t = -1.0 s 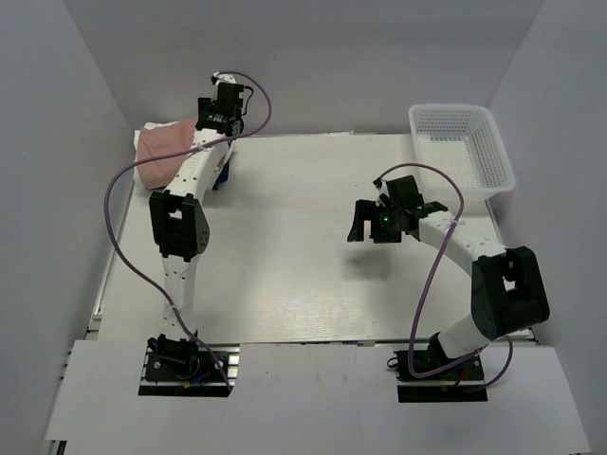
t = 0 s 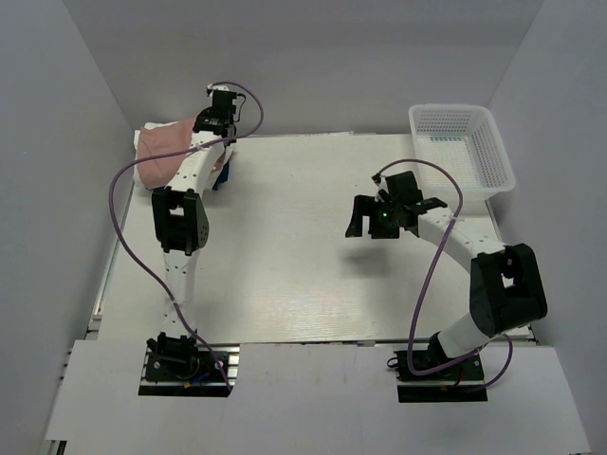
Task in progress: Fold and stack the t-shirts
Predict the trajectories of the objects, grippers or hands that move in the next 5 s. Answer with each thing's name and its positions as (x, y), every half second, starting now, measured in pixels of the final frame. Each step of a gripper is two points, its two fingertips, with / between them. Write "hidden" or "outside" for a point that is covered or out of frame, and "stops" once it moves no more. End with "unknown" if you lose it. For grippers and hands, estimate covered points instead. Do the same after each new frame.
robot's left gripper: (216, 141)/(216, 141) (196, 141)/(196, 141) (211, 137)/(219, 136) (197, 118)/(212, 117) (197, 140)/(209, 140) (196, 127)/(208, 127) (190, 131)/(202, 131) (199, 137)/(199, 137) (214, 132)/(214, 132) (221, 141)/(237, 138) (212, 121)/(240, 115)

